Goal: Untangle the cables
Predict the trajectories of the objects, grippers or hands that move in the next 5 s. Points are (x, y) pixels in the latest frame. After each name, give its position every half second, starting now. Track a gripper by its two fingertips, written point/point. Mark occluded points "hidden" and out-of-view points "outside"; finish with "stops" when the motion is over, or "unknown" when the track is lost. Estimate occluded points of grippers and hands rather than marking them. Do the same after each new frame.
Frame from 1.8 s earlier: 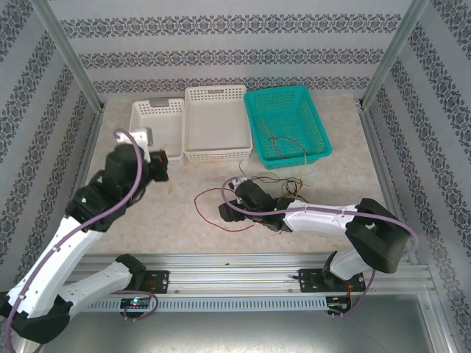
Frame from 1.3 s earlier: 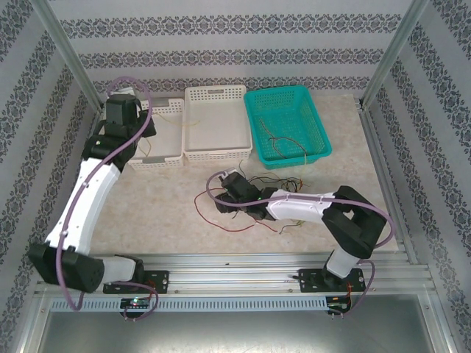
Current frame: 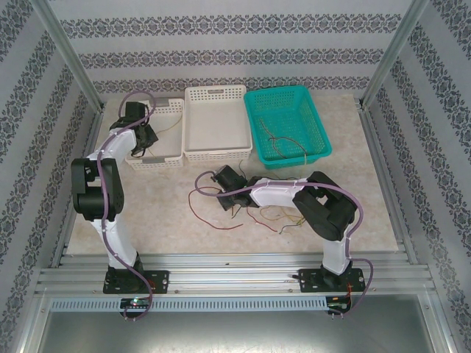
red cable: (208, 208) (211, 187) (268, 113) (275, 123) (282, 133) (288, 141) stops
red cable: (271, 206) (271, 206) (271, 206) (271, 206) (271, 206) (271, 206) (273, 204) (274, 203) (274, 203) (272, 202) (256, 189)
robot's left gripper: (145, 142)/(145, 142) (138, 138)/(156, 127) (132, 126)/(155, 112) (159, 152)/(186, 144) (180, 184)/(207, 181) (204, 198)/(231, 201) (226, 217)/(252, 222) (245, 211)/(270, 212) (250, 217)/(275, 217) (258, 215)/(265, 215) (255, 206)/(255, 206)
robot's right gripper: (227, 194)/(227, 194) (235, 169)/(235, 169) (288, 115)/(288, 115) (307, 99)/(307, 99) (296, 118)/(314, 121) (287, 186)/(305, 187) (293, 206)/(307, 207) (292, 206)/(304, 207) (294, 205)/(305, 206) (292, 207)/(302, 208) (298, 207)/(298, 207)

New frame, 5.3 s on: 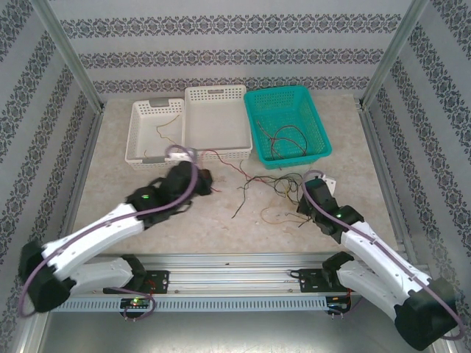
red cable: (235, 171) (178, 138) (244, 119) (281, 125) (285, 133) (283, 141) stops
black cable: (287, 193) (287, 193) (287, 193) (285, 195) (285, 196) (285, 196) (283, 196) (282, 197) (282, 197) (259, 183) (237, 170)
black cable: (263, 189) (256, 190) (255, 190) (253, 192) (251, 192) (249, 191) (249, 191) (249, 191) (249, 191) (240, 189) (230, 186)
black cable: (278, 185) (279, 186) (280, 186) (278, 188) (278, 188) (278, 188) (278, 188) (278, 188) (278, 188) (270, 189) (262, 189)
yellow cable: (296, 198) (296, 198) (296, 198) (298, 198) (299, 198) (299, 198) (297, 196) (295, 194) (295, 194) (290, 194) (284, 193)
orange-yellow cable: (283, 210) (287, 210) (286, 210) (283, 212) (282, 212) (282, 212) (282, 210) (278, 207) (277, 207) (269, 208) (260, 208)
robot's left gripper: (210, 175)/(210, 175) (148, 151)/(149, 151) (226, 115)/(226, 115) (268, 107)/(268, 107) (262, 127)/(280, 128) (268, 100)/(295, 105) (256, 195)/(277, 203) (267, 205)/(286, 214) (273, 207)/(284, 213) (277, 212)/(277, 212) (240, 182)/(240, 182)
robot's right gripper: (310, 200)/(310, 200) (314, 201)/(315, 202) (311, 201)/(311, 201) (305, 201)/(306, 201) (304, 201)/(305, 201) (305, 196)/(305, 196) (305, 191)/(305, 191) (301, 191)/(301, 191) (299, 191)/(299, 191) (299, 190)/(299, 190) (315, 191)/(315, 191)

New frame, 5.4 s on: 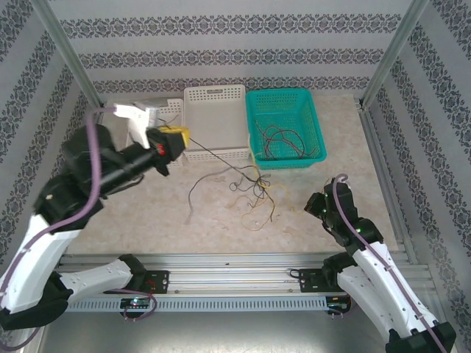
black cable: (219, 159) (190, 154) (152, 137) (156, 141) (179, 155) (174, 151) (165, 148) (143, 148) (140, 149) (74, 232) hidden
black cable: (223, 184) (227, 205) (225, 207) (223, 207) (220, 207) (220, 207) (220, 207) (220, 207) (220, 207) (227, 201) (227, 201)
black cable: (256, 190) (261, 210) (261, 209) (258, 208) (254, 206) (253, 206) (252, 206) (252, 206) (252, 206) (255, 201) (254, 199)
orange-yellow cable: (254, 209) (254, 225) (255, 225) (256, 224) (257, 223) (257, 223) (257, 223) (257, 223) (257, 223) (263, 215) (265, 217)
robot's left gripper: (188, 131)/(188, 131) (113, 94)/(114, 94) (39, 62)/(40, 62) (28, 36)/(28, 36) (116, 53)/(116, 53) (128, 60)/(128, 60) (95, 63)/(96, 63) (60, 80)/(60, 80) (50, 83)/(50, 83) outside (70, 32)/(71, 32)
robot's right gripper: (313, 199)/(313, 199) (320, 205)/(320, 205) (323, 210)/(323, 210) (323, 210)/(323, 210) (275, 192)/(293, 192) (239, 201)/(256, 193) (249, 194)/(249, 194) (240, 195)/(255, 190) (249, 199)/(260, 196) (264, 193)/(273, 194) (264, 197)/(275, 197)

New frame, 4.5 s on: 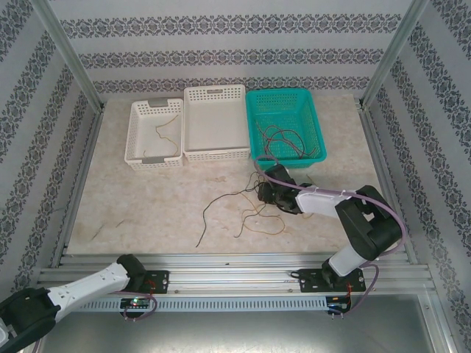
black cable: (74, 232) hidden hidden (186, 120) (189, 121) (204, 128) (208, 132) stops
robot's left gripper: outside (74, 31)/(74, 31) outside outside (205, 16)/(205, 16) (218, 64)/(230, 64) (201, 76)/(227, 72) (187, 133)/(212, 125) (191, 176)/(217, 173) (181, 188)/(207, 185) (186, 189)/(212, 186)
robot's right gripper: (264, 193)/(273, 194) (264, 197)/(275, 197) (259, 193)/(271, 192) (262, 193)/(274, 192) (262, 196)/(273, 195) (258, 198)/(271, 197) (261, 198)/(277, 197) (266, 187)/(283, 188) (269, 190)/(281, 189) (269, 185)/(269, 185) (266, 178)/(279, 176)

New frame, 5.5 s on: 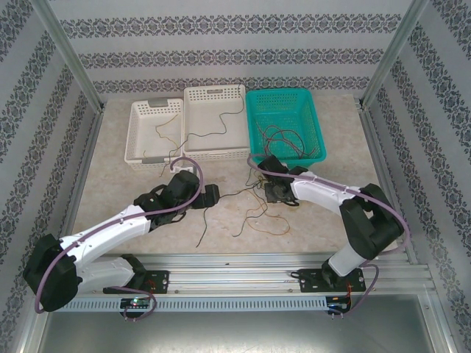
black cable: (227, 201) (215, 177) (208, 169) (204, 172) (201, 175) stops
black cable: (254, 199) (236, 174) (229, 164) stops
yellow cable: (290, 190) (251, 148) (218, 134) (190, 137) (162, 140) (149, 142) stops
orange-yellow cable: (266, 216) (243, 185) (233, 175) (232, 180) (231, 185) stops
robot's left gripper: (189, 194)/(214, 191) (191, 195)/(215, 193) (199, 186)/(220, 187) (154, 184)/(176, 183) (130, 191)/(156, 187) (130, 193)/(157, 189) (135, 194)/(162, 189) (145, 197)/(172, 194) (147, 198)/(174, 195) stops
robot's right gripper: (273, 195)/(284, 194) (258, 158)/(258, 158) (237, 140)/(237, 140) (175, 106)/(175, 106) (160, 128)/(160, 128) (163, 136)/(171, 138) (169, 109)/(185, 106) (220, 175)/(235, 170) (211, 163)/(225, 158) (212, 157)/(218, 155) (214, 154)/(214, 154)

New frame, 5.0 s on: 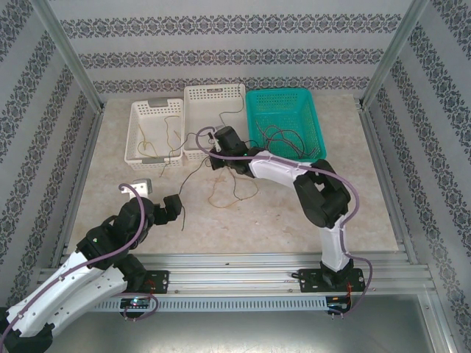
black cable: (199, 174) (197, 150) (202, 165) (206, 176) (206, 167) (205, 132) (221, 115) (203, 88) (184, 58) (211, 93) (222, 122)
black cable: (232, 165) (218, 146) (220, 170) (223, 189) (229, 189) (251, 187) (258, 193) (261, 201) (266, 204) (269, 197) (269, 196)
orange-yellow cable: (230, 187) (212, 165) (215, 187) (218, 207) (225, 212) (242, 206) (244, 206) (245, 211) (247, 216) stops
robot's left gripper: (148, 200)/(176, 197) (156, 193)/(183, 191) (174, 172)/(197, 172) (196, 176)/(211, 180) (193, 165)/(193, 165) (174, 108)/(175, 108) (193, 78)/(194, 78) (183, 67)/(184, 67) (181, 47)/(182, 47) (198, 77)/(198, 77) (210, 112)/(211, 112)
robot's right gripper: (214, 154)/(214, 154) (212, 145)/(212, 145) (217, 168)/(217, 168) (218, 176)/(218, 176) (235, 170)/(235, 170) (260, 178)/(261, 178) (268, 182)/(269, 182) (266, 203)/(266, 203) (278, 204)/(278, 204) (279, 195)/(279, 195) (278, 194)/(278, 194)

